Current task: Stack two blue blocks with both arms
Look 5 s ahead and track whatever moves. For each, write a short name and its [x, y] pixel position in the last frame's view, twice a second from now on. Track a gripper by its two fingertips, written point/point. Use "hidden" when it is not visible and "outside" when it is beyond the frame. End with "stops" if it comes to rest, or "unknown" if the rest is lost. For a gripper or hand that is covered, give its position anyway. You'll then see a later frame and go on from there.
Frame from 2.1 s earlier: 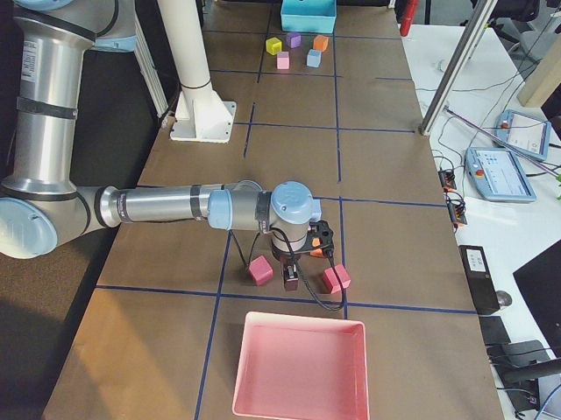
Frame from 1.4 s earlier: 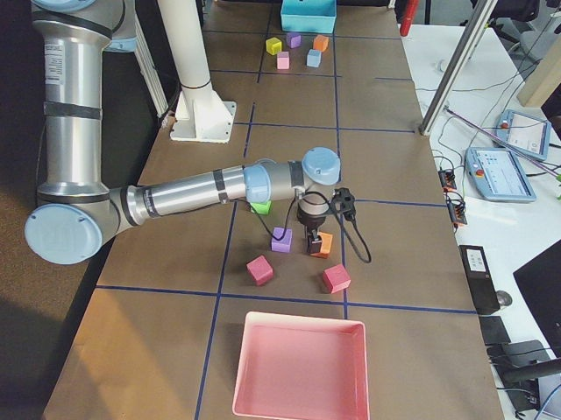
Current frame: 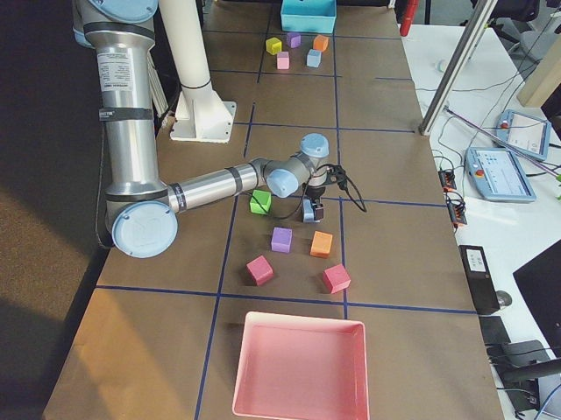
light blue block: [311, 211] [311, 211] [312, 212] [312, 213] [315, 193] [323, 144] [321, 127] [316, 123] stops
robot's left gripper: outside/[302, 3] outside/[302, 3] outside/[302, 3] outside/[302, 3] outside/[302, 3] outside/[302, 3] outside/[302, 3] outside/[302, 3] outside/[302, 3] outside/[307, 2] outside/[319, 0]
robot's right gripper: [311, 201]/[317, 220] [311, 199]/[317, 218] [308, 203]/[314, 222] [307, 207]/[312, 225] [311, 198]/[315, 210] [323, 141]/[324, 151] [318, 117]/[318, 125] [313, 119]/[313, 129] [322, 102]/[322, 116] [343, 113]/[347, 130] [331, 183]/[343, 204]

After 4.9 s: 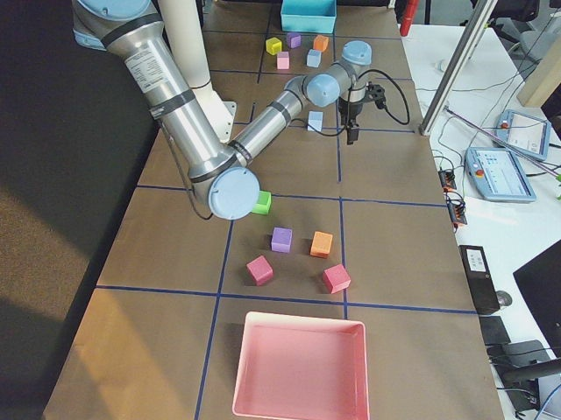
light blue block: [314, 58] [314, 58] [314, 58] [314, 58] [314, 58] [315, 58] [317, 58] [320, 58] [322, 62] [319, 82] [316, 102]
robot's left gripper: outside/[317, 0] outside/[320, 4] [320, 16]/[315, 23] [317, 43]/[312, 51] [316, 50]/[311, 59] [317, 55]/[312, 63] [316, 60]/[312, 66] [321, 61]/[318, 66] [319, 75]/[318, 81] [313, 101]/[313, 108] [315, 108]/[314, 115]
robot's right gripper: [337, 164]/[347, 184] [290, 246]/[303, 272] [266, 266]/[275, 296] stops

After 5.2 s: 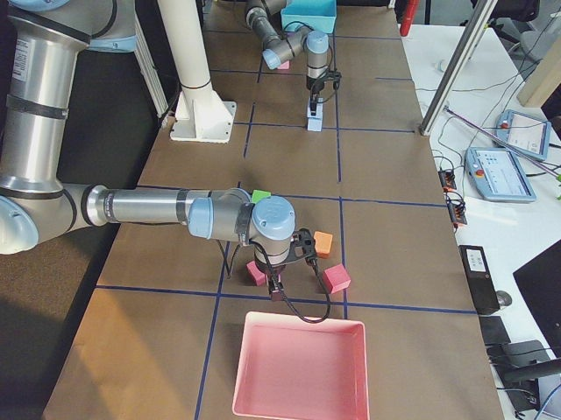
robot's left gripper: [316, 109]/[314, 116] [316, 110]/[315, 118] [319, 104]/[318, 115] [336, 80]/[334, 90] [340, 38]/[336, 46] [327, 3]/[323, 9] outside/[310, 1] stops
robot's right gripper: [266, 265]/[274, 295] [266, 265]/[274, 295] [266, 265]/[274, 295] [266, 265]/[274, 295] [266, 266]/[274, 296] [274, 261]/[280, 291] [278, 257]/[284, 287] stops

